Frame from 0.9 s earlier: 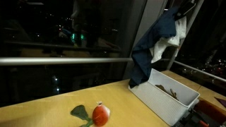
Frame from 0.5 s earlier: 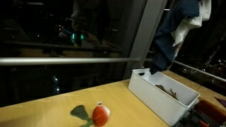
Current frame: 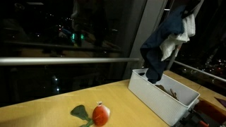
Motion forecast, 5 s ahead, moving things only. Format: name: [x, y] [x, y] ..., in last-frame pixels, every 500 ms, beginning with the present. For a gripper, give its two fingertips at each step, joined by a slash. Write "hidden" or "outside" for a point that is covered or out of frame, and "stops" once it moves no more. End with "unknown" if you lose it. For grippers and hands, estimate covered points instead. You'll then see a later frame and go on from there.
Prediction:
dark blue cloth: [161, 43] [163, 60] [165, 73] [161, 84] stops
white towel: [178, 37] [177, 60] [178, 78] [175, 95] stops
red plush radish with green leaves: [93, 115] [93, 115] [93, 115] [93, 115] [93, 115] [93, 115] [93, 115] [93, 115] [91, 116] [101, 98] [120, 71]
gripper: [181, 17]/[181, 18] [179, 43]/[179, 44] [179, 60]/[179, 62] [177, 54]/[178, 59] [154, 52]/[157, 61] [126, 73]/[132, 87] [107, 85]/[114, 100] [100, 98]/[107, 112] [95, 114]/[102, 126] [105, 100]/[107, 104] [124, 70]/[125, 72]

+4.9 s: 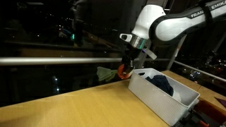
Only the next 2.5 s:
red plush radish with green leaves: [116, 73] [147, 61] [169, 64] [177, 85] [179, 98] [180, 101]
gripper: [121, 73]/[122, 75] [149, 56]/[149, 58] [175, 62]/[175, 64] [178, 71]/[180, 76] [194, 50]/[193, 56] unknown

